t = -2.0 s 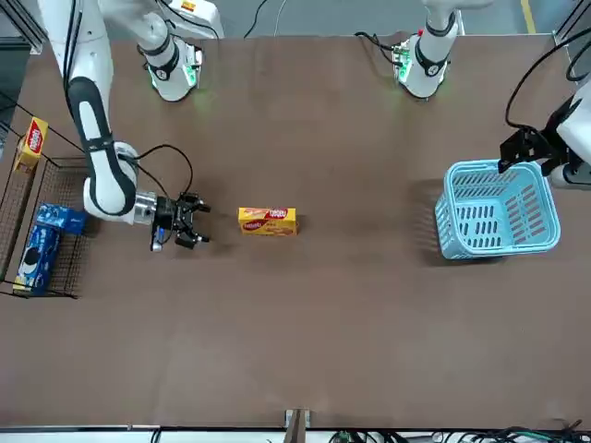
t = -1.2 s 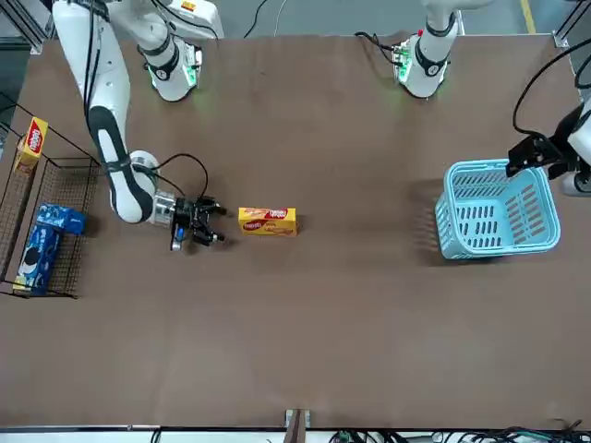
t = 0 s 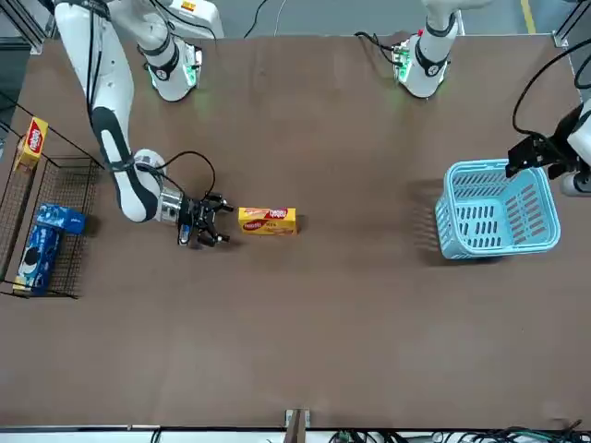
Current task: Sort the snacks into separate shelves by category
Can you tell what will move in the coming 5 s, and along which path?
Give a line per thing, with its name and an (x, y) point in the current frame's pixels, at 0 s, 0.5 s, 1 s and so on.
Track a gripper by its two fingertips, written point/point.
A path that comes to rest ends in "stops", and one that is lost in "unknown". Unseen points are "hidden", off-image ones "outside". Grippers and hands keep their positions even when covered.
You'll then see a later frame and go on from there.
yellow wafer box with red logo: (268, 221) (268, 221) (268, 221) (268, 222) (267, 222) (267, 221) (236, 207) (199, 206) (155, 211) (111, 209) (76, 209)
left gripper: (233, 209)/(229, 239) (235, 207)/(232, 238) (239, 206)/(237, 236) (244, 207)/(242, 236) (247, 210)/(248, 230) (246, 212)/(248, 228) (215, 207)/(219, 218) (180, 210)/(184, 217) (142, 211)/(144, 218) (105, 203)/(106, 210) (76, 199)/(76, 206)

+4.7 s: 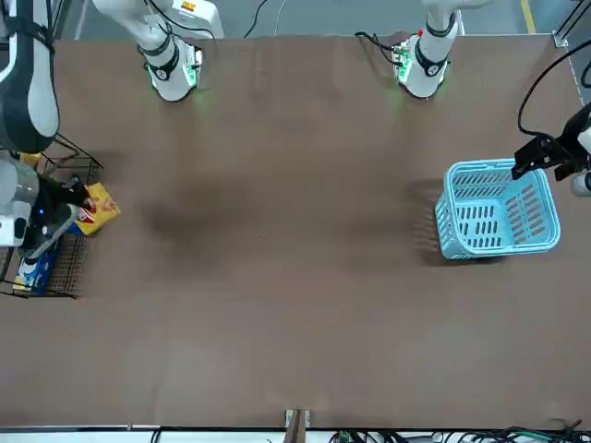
yellow wafer box with red logo: (93, 209) (65, 210) (48, 210) hidden hidden hidden hidden hidden hidden hidden hidden
left gripper: (90, 199)/(91, 207) (66, 199)/(65, 206) (41, 198)/(39, 205) (21, 198)/(18, 205) (16, 203)/(12, 210) (16, 209)/(10, 215) (9, 213)/(3, 218) outside outside outside (7, 233)/(0, 234)

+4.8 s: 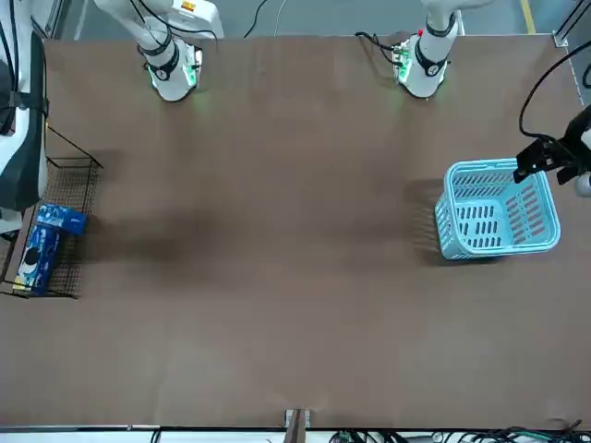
left gripper: (7, 233)/(0, 234) (7, 233)/(0, 234) (6, 233)/(0, 234) (15, 232)/(1, 234) (21, 235)/(0, 237) (32, 229)/(10, 232) (44, 220)/(22, 223) (104, 220)/(97, 229) (125, 218)/(125, 232) (122, 214)/(122, 231) (112, 200)/(112, 219)

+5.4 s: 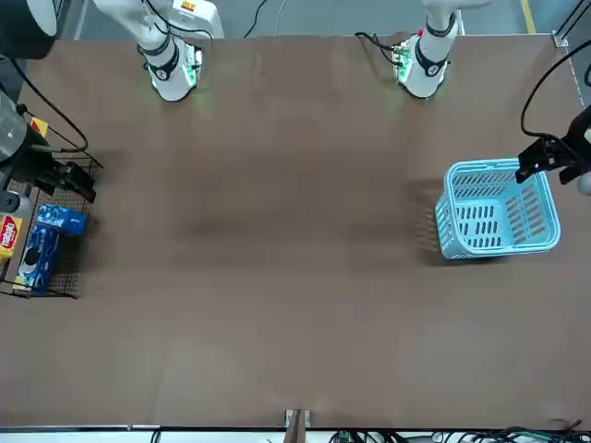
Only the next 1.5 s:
left gripper: (93, 183)/(93, 202) (84, 177)/(84, 195) stops

